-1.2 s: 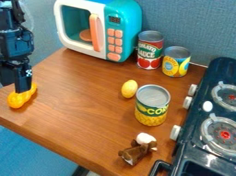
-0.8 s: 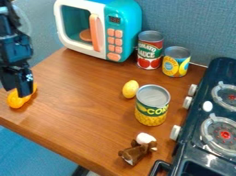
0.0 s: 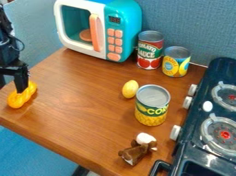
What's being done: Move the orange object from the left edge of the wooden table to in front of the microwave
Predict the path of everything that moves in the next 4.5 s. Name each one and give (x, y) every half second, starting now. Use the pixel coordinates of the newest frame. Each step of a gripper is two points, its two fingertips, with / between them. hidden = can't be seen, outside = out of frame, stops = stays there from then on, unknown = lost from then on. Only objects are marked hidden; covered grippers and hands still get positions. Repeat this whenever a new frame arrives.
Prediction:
orange braided toy bread: (22, 95) (20, 95) (17, 95) (25, 82) (40, 60) (63, 67) (71, 71) (72, 71) stops
black robot gripper: (0, 88)/(21, 92) (3, 91)/(24, 95) (7, 94)/(26, 98) (17, 83)/(36, 87) (33, 62)/(51, 65) (57, 67)/(73, 71) (65, 71)/(80, 75) (52, 72)/(68, 76) (39, 72)/(55, 77) (28, 72)/(45, 78)

